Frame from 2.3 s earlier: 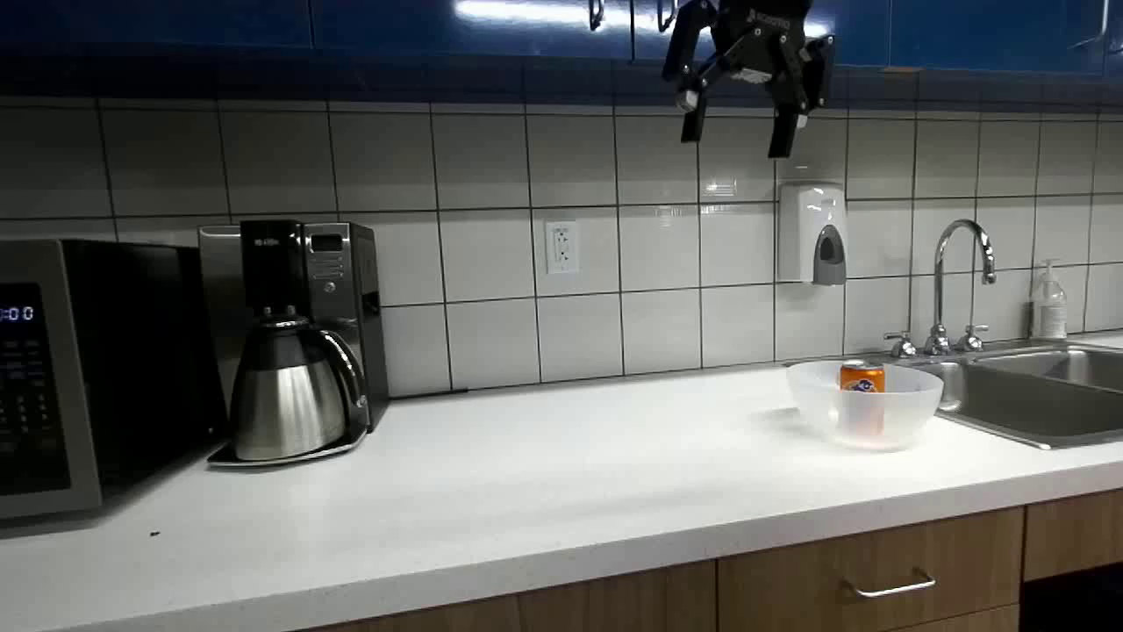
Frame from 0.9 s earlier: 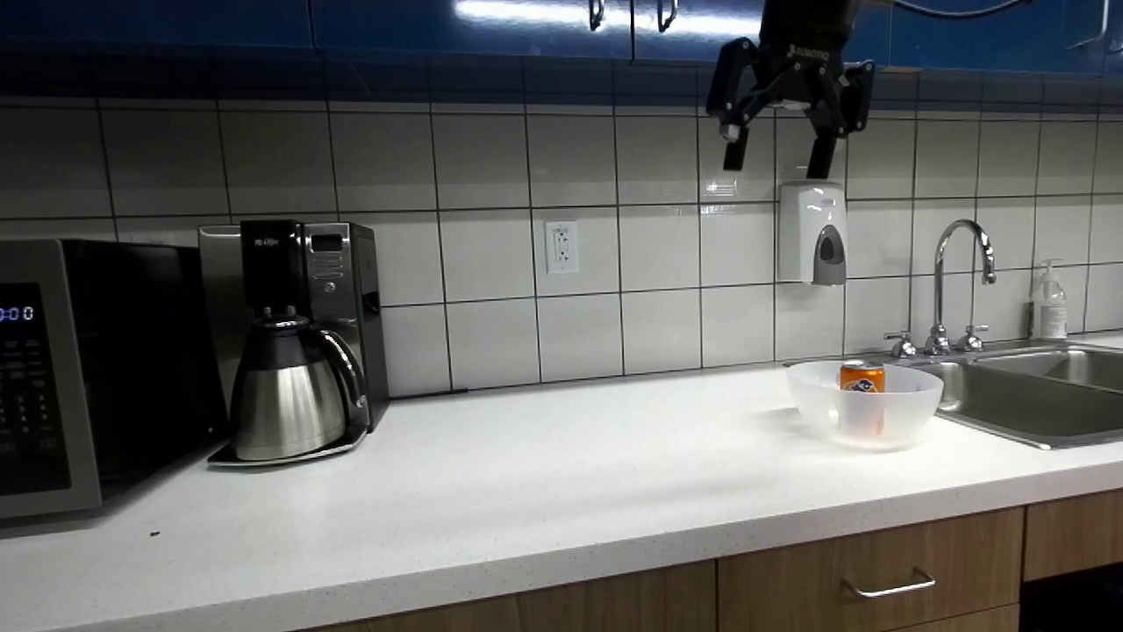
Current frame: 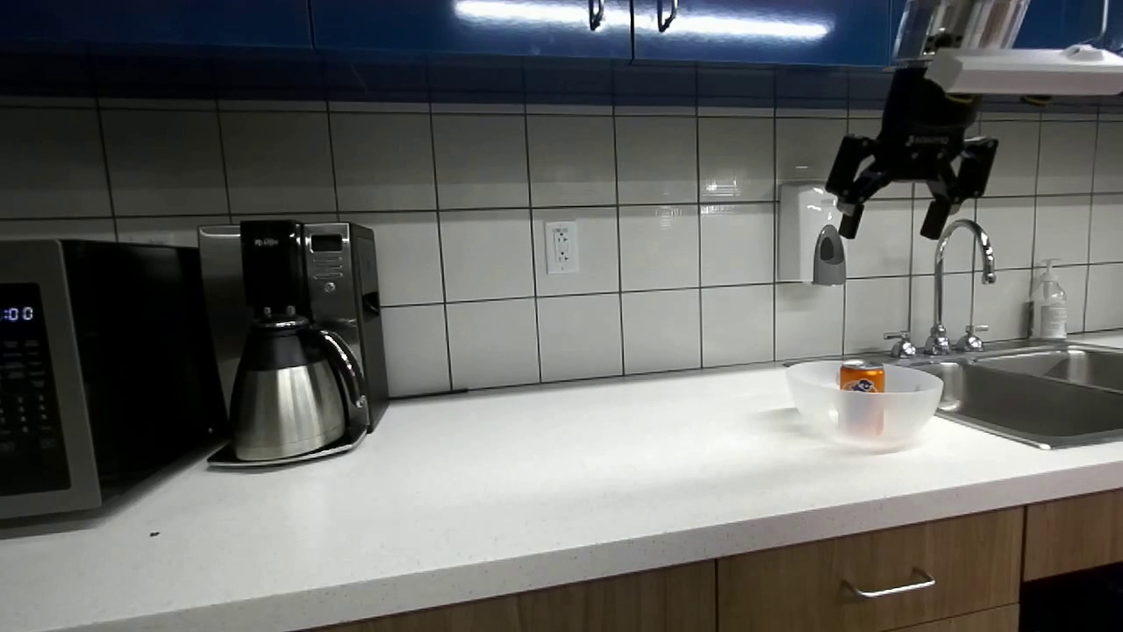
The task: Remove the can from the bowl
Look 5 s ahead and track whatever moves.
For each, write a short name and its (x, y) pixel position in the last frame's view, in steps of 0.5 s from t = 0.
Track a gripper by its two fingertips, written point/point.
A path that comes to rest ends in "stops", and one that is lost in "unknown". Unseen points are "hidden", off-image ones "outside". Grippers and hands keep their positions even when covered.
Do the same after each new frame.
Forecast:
gripper: (924, 235)/(850, 237) (953, 271)/(878, 273) (955, 301)/(882, 305) (940, 337)/(871, 342) (907, 364)/(844, 369) (875, 372)/(817, 378) (875, 367)/(817, 373) (879, 368)/(820, 374) (876, 380)/(817, 384) (876, 381)/(817, 385) (870, 386)/(830, 388)

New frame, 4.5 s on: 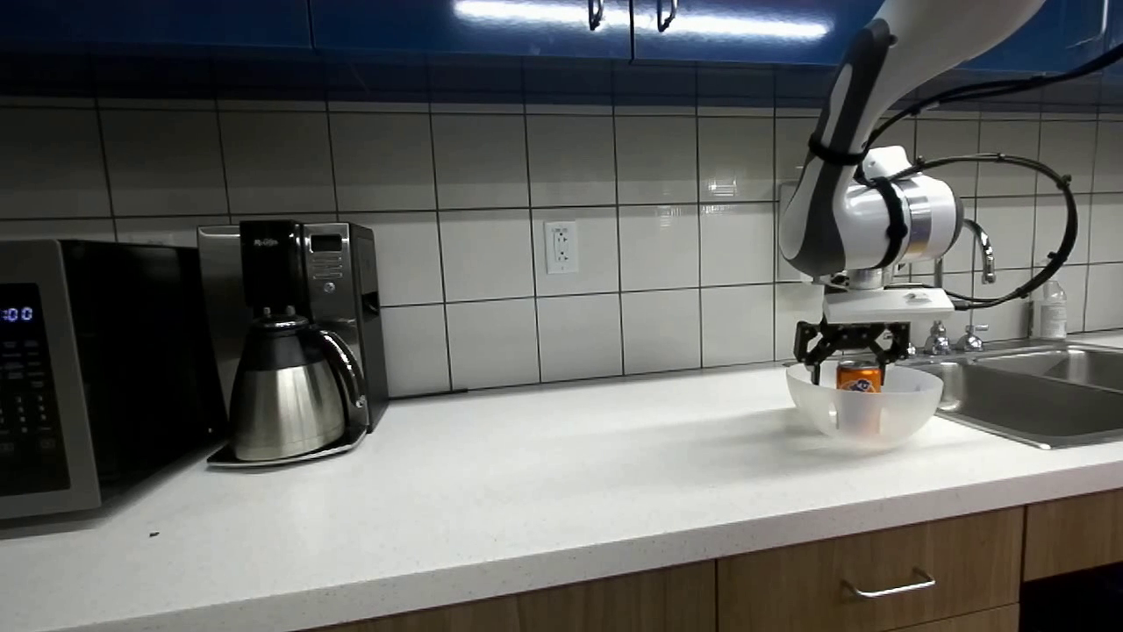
orange Fanta can: (858, 400) (855, 402) (860, 395) (849, 375) (822, 346) (780, 326) (745, 338) (715, 364) (684, 390) (687, 411) (690, 432)
gripper: (876, 381)/(818, 385) (871, 386)/(830, 388) (878, 384)/(837, 386) (871, 362)/(830, 363) (843, 331)/(803, 333) (797, 309)/(759, 310) (747, 322)/(709, 322) (712, 348)/(674, 347) (699, 376)/(661, 377) (697, 398)/(659, 402) (701, 413)/(664, 419)

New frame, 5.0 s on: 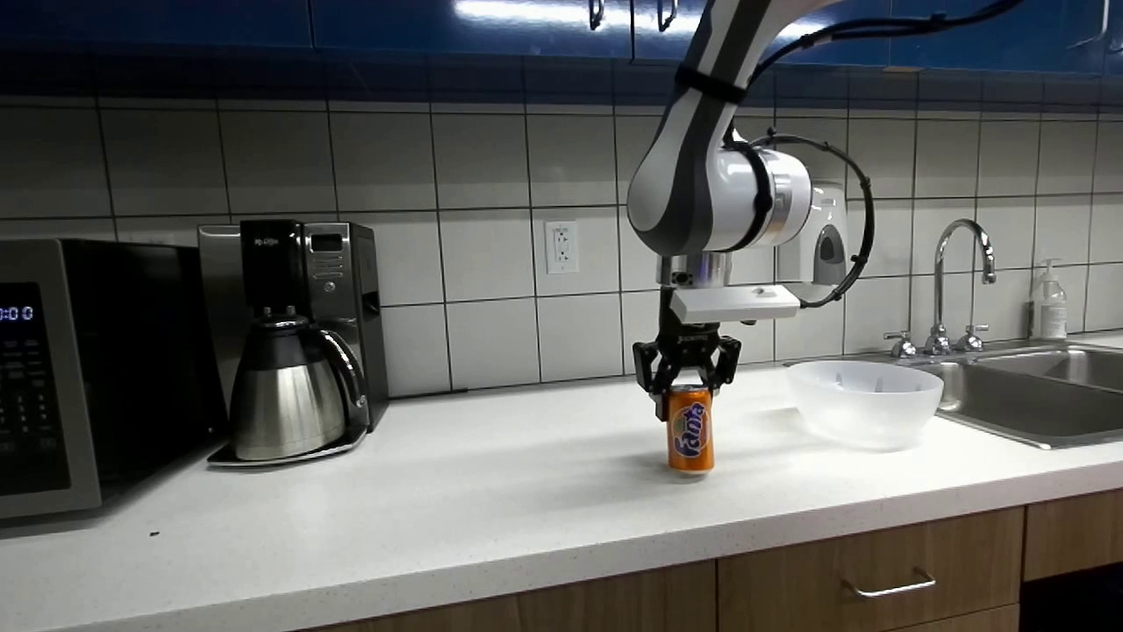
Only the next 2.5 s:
gripper: (701, 413)/(664, 419) (705, 411)/(655, 420) (707, 399)/(651, 408) (696, 364)/(640, 371) (693, 330)/(634, 331) (730, 286)/(665, 284)

